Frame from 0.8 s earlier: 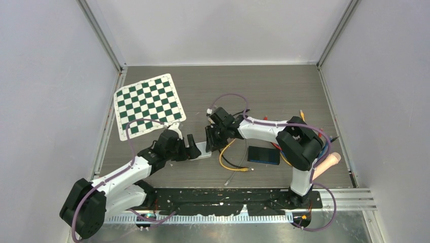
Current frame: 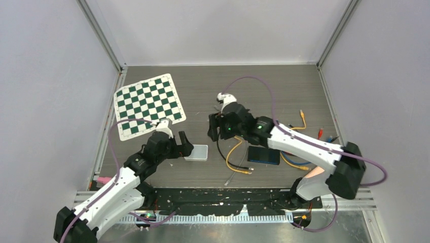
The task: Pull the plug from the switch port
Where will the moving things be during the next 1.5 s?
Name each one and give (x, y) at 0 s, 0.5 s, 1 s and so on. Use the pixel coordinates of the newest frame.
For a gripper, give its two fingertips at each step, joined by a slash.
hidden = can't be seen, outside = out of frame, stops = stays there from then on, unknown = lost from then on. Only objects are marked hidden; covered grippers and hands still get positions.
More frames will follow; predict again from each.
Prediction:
robot's left gripper: (175, 147)/(192, 146) (166, 142)/(184, 139) (162, 144)/(181, 139) (163, 144)/(182, 139)
robot's right gripper: (209, 134)/(223, 129) (278, 122)/(298, 128) (292, 126)/(312, 136) (285, 130)/(305, 137)

